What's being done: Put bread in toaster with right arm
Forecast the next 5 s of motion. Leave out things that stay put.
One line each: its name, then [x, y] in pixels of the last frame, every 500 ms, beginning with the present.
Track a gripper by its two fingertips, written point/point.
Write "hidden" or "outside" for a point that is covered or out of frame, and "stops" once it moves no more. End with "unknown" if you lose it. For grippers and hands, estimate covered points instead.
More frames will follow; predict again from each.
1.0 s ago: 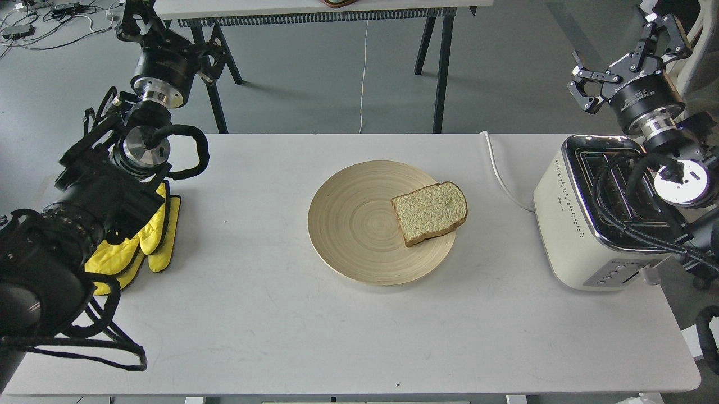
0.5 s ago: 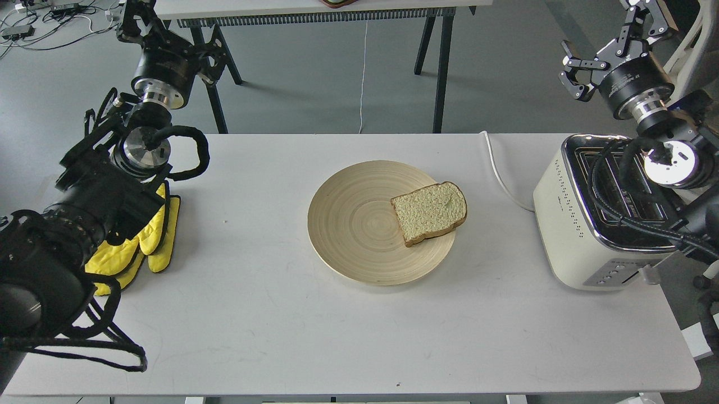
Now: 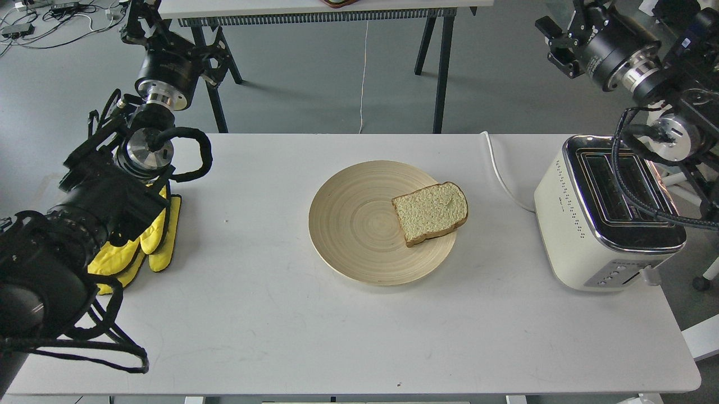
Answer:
slice of bread: [429, 212] [429, 212] [429, 212] [429, 212] [429, 212] [429, 212] [423, 207] [472, 166] [594, 124] [660, 129] [633, 158]
robot's right gripper: outside/[541, 22] [474, 116]/[501, 130] [446, 168]/[477, 173] [450, 186]/[478, 189] [450, 193]/[474, 196] [454, 194]/[464, 196] [456, 189]/[457, 189] [487, 115]/[487, 115] [638, 55]/[638, 55] [712, 100]/[712, 100] [679, 130]/[680, 130]

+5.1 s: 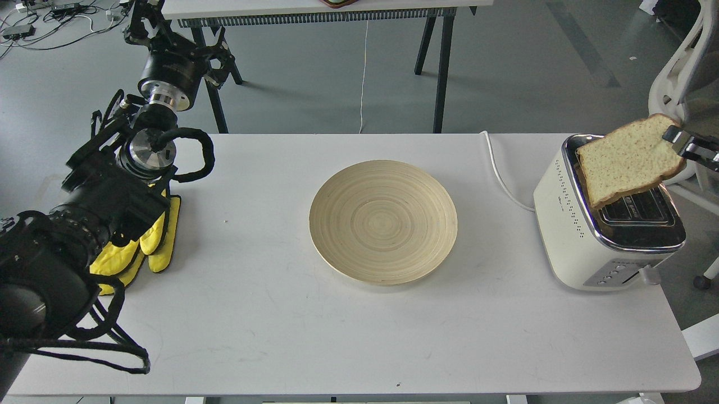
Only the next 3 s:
slice of bread: [630, 160] [644, 158] [648, 162] [654, 166] [638, 172] [620, 180] [613, 183]
robot's right gripper: [676, 132]/[676, 132] [690, 129]/[691, 129] [694, 133]/[696, 133] [701, 137]/[702, 138] [655, 139]/[703, 149] [636, 40]/[671, 63] outside

